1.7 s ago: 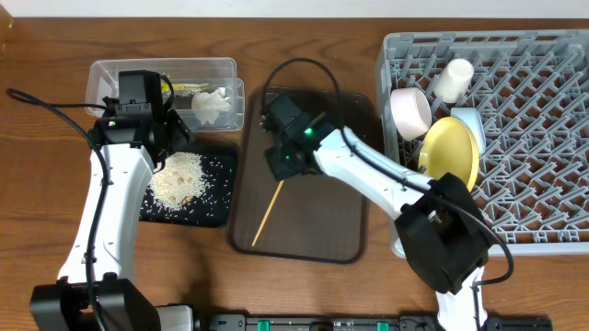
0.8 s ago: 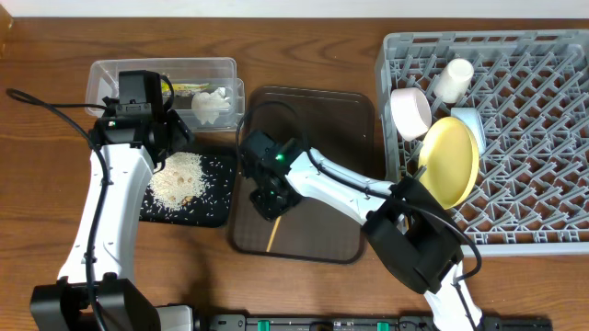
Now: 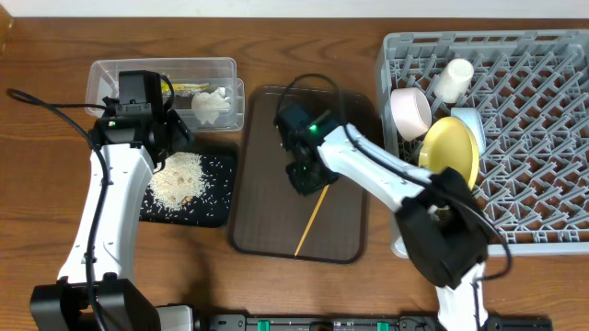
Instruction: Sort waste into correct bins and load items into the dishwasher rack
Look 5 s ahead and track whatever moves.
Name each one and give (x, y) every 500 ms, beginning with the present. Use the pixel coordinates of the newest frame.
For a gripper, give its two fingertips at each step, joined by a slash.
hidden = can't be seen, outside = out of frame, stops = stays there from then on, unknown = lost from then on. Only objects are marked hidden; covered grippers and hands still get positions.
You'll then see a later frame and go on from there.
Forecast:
wooden chopstick: (318, 206) (318, 206) (323, 208) (323, 202) (334, 190) (377, 185) (417, 188) (415, 215) (415, 221) stops
robot's left gripper: (139, 157)/(175, 135) (139, 157)/(175, 135) (139, 157)/(175, 135) (139, 157)/(175, 135) (139, 157)/(175, 135) (139, 157)/(175, 135) (139, 157)/(176, 135) (139, 157)/(175, 135) (141, 157)/(179, 135) (143, 156)/(182, 135) (180, 162)/(223, 156)
robot's right gripper: (303, 187)/(317, 180) (311, 193)/(333, 189) (319, 204)/(335, 202) (323, 197)/(324, 197) (333, 187)/(333, 187) (398, 154)/(398, 154) (412, 176)/(413, 176) (404, 174)/(417, 173) (406, 158)/(409, 158) (409, 183)/(409, 183) (396, 123)/(407, 122)

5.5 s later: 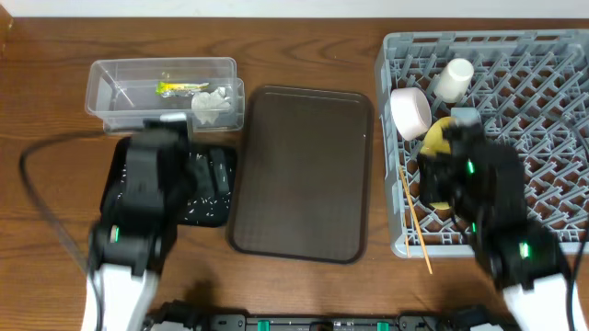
robot's left gripper: (172, 159)/(221, 156) (165, 174)/(217, 172) (165, 174)/(217, 172) (165, 174)/(217, 172) (165, 175)/(217, 172) (165, 175)/(217, 172) (165, 175)/(217, 172) (165, 175)/(217, 172) (166, 178)/(217, 175) (172, 187)/(220, 187) (174, 188)/(222, 189)
robot's right gripper: (419, 158)/(435, 157) (420, 180)/(472, 180) (420, 194)/(471, 194) (426, 185)/(480, 181) (455, 181)/(512, 183) (439, 187)/(491, 187) stops

